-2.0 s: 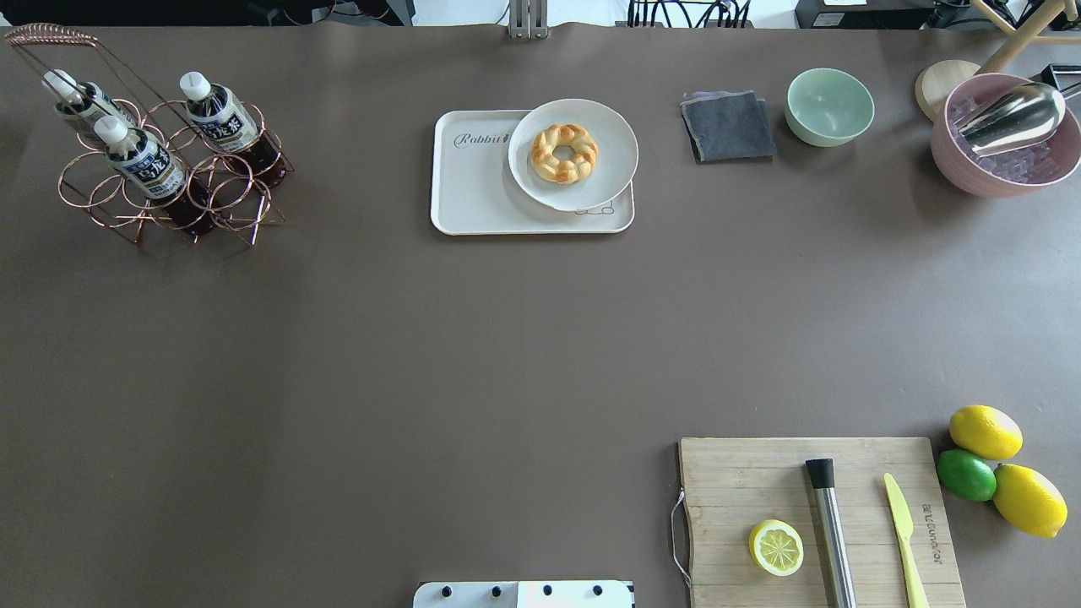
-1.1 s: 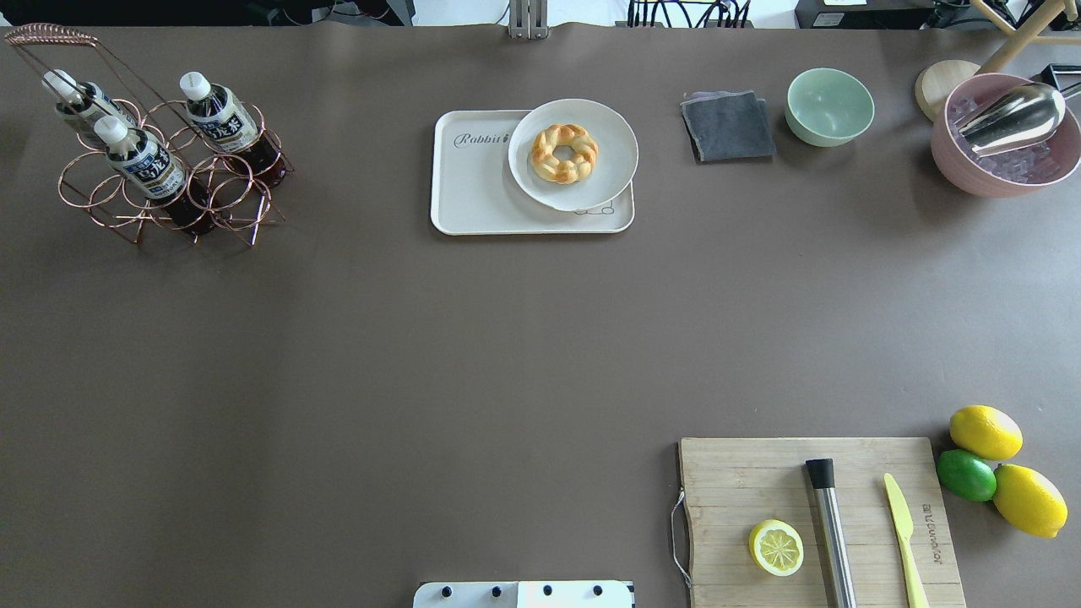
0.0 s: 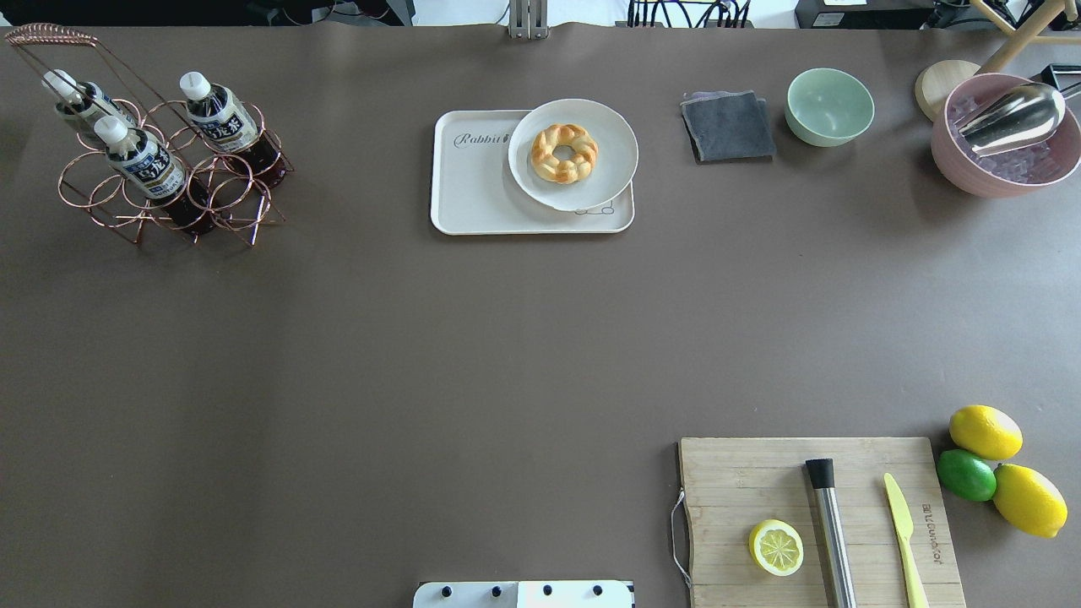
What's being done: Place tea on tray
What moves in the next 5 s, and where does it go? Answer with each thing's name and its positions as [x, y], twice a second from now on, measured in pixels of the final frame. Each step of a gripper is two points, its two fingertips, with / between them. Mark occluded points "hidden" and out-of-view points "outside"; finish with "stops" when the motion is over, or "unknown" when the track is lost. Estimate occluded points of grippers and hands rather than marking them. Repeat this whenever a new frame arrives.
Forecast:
dark tea bottle with white cap: [159, 177] [159, 177] [159, 177] [159, 177] [159, 177] [159, 177] [159, 177] [159, 177] [131, 166] [68, 140] [125, 156]
robot's left gripper: outside outside outside outside [19, 151]/[93, 145] [53, 132]/[124, 127] [76, 133]/[144, 128] [102, 135]/[133, 133] [91, 121]/[116, 119] outside/[12, 76] [14, 92]/[48, 88]

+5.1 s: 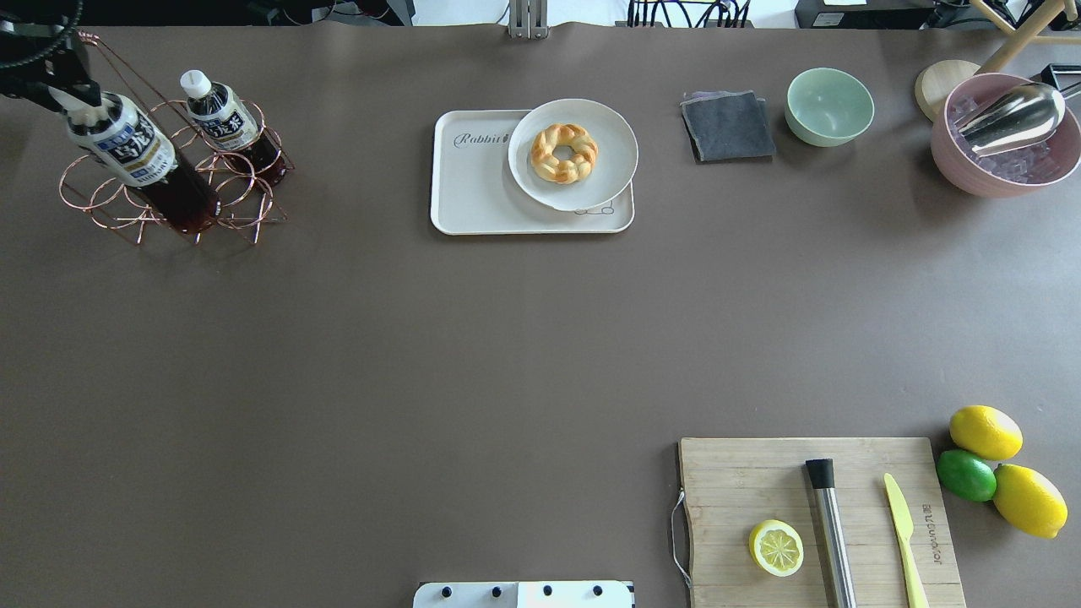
dark tea bottle with white cap: [145, 162] [354, 235] [456, 284] [509, 323] [517, 342] stops
robot's left gripper: [68, 103]/[101, 98] [321, 183]/[352, 180] [446, 245]/[475, 244] [492, 290]/[520, 290] [505, 310]/[533, 310] [497, 314]/[530, 315] [465, 297]/[545, 297] [348, 249]/[433, 252] [226, 199]/[308, 215] [139, 162]/[216, 184] [116, 158]/[191, 181]
robot's right gripper: outside outside outside outside outside outside outside [962, 199]/[1024, 203] [626, 259]/[703, 279] [475, 283]/[559, 301] [468, 292]/[533, 304]

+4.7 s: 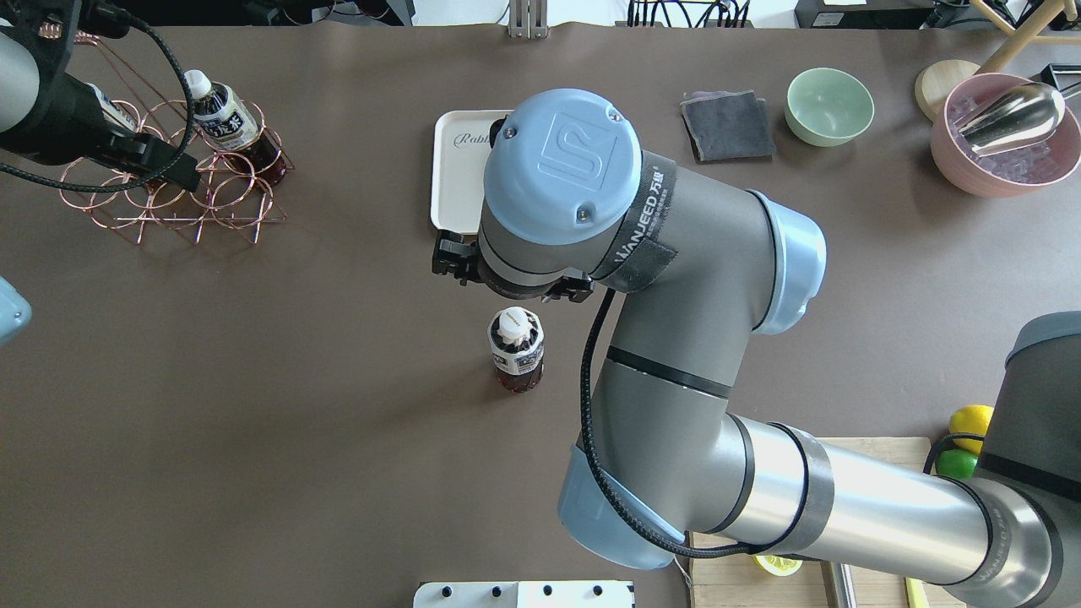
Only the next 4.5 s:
dark tea bottle with white cap: [519, 350] [516, 348] [513, 346] hidden hidden [453, 125] stops
robot's left gripper: [119, 160]/[194, 182] [118, 157]/[193, 179] [120, 157]/[195, 179] [118, 159]/[193, 181] [117, 160]/[192, 182] [116, 160]/[192, 182] [83, 156]/[159, 176] outside outside outside
robot's right gripper: [462, 280]/[540, 296] [472, 307]/[534, 316] [485, 315]/[518, 318] [443, 168]/[472, 172] [441, 82]/[466, 87] [429, 78]/[477, 88] [435, 44]/[507, 60] [655, 60]/[725, 63] [1020, 112]/[1078, 94] outside

